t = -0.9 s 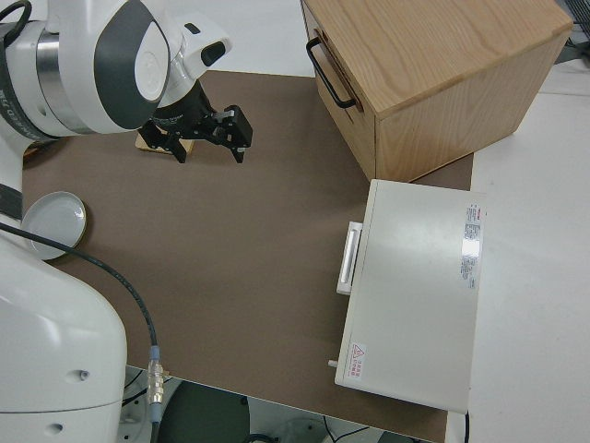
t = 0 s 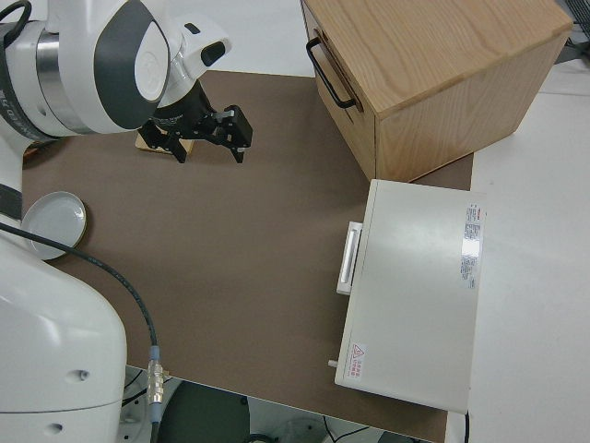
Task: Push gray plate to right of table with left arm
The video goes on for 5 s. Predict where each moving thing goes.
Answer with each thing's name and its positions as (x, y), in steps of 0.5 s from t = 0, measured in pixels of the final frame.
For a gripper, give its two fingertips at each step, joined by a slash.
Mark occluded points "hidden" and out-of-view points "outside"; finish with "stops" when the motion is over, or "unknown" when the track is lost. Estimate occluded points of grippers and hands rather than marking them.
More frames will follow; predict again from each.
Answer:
gray plate: (53, 225) (53, 225) (53, 225) (53, 225) (53, 225) (53, 225) (54, 225) (55, 226) (56, 226) (59, 227) (87, 232)
left gripper: outside outside outside outside outside (27, 221)/(13, 238) (28, 221)/(16, 236) (31, 222)/(22, 232) (33, 223)/(28, 229) (37, 224)/(34, 228) (63, 230)/(60, 233)

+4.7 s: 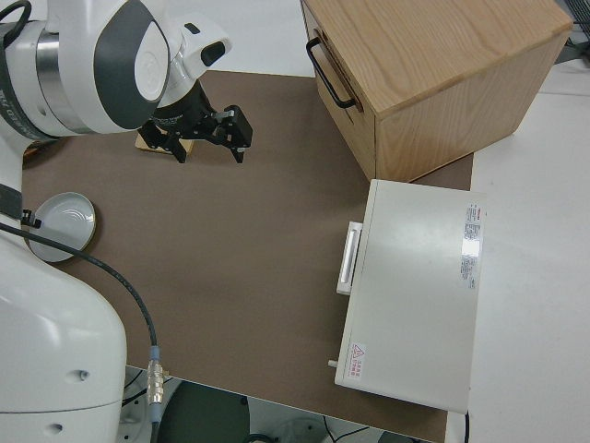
gray plate: (62, 227) (109, 235) (157, 244) (195, 248) (227, 250) (240, 251) stops
left gripper: (40, 224)/(36, 228) (84, 235)/(81, 238) (129, 245)/(127, 248) (165, 251)/(163, 254) (195, 254)/(193, 257) (208, 248)/(190, 255) (181, 230)/(148, 241) (128, 207)/(93, 219) (75, 184)/(37, 196) outside outside

